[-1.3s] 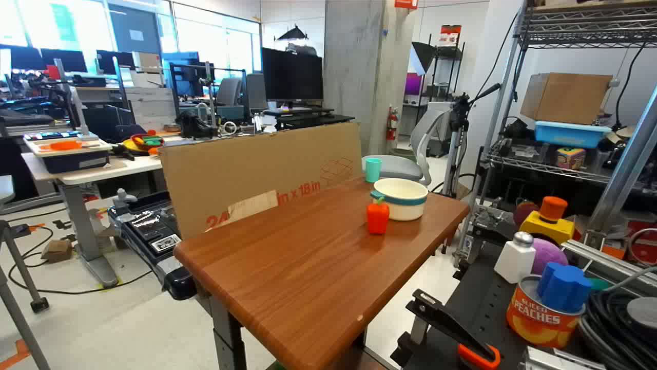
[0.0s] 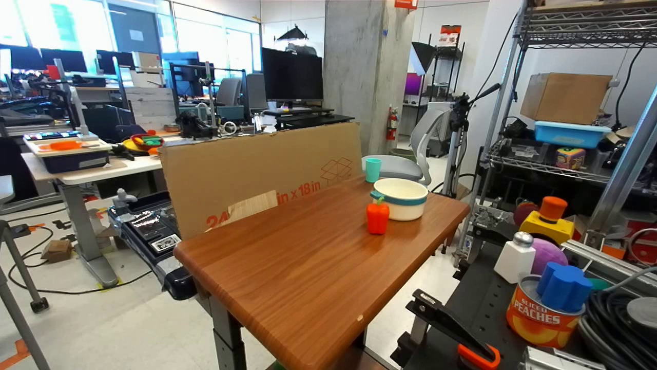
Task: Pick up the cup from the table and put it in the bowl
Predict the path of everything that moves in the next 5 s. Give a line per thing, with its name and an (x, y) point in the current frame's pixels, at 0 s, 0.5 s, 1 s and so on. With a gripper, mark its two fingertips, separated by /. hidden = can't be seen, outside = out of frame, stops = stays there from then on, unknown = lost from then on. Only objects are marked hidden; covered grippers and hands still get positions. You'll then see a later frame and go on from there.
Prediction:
teal plastic cup: (373, 171) (373, 171) (373, 171) (373, 171) (373, 171) (373, 171) (373, 171) (373, 171) (373, 171) (376, 171) (361, 156)
gripper: outside (433, 3)/outside (407, 48)/(380, 44) (395, 89)/(369, 87) (394, 112)/(368, 108) (402, 132)/(377, 130) (401, 146)/(375, 145) (403, 155)/(377, 156) (402, 161)/(379, 164) (388, 165)/(380, 166) (370, 149)/(369, 149)

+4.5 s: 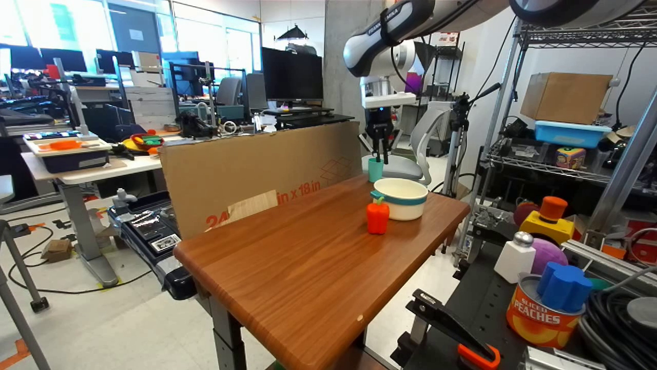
teal plastic cup: (376, 171) (362, 155) (371, 136) (424, 149) (449, 172) (442, 171) (421, 154) (407, 156) (399, 173) (397, 185) (400, 190)
gripper: (387, 164)/(380, 165) (369, 147)/(368, 147) (375, 123)/(374, 124) (433, 133)/(433, 133) (458, 160)/(458, 161) (442, 158)/(442, 158) (428, 137)/(428, 137) (405, 139)/(404, 139) (399, 160)/(398, 161) (402, 176)/(402, 176) (408, 172)/(402, 178)

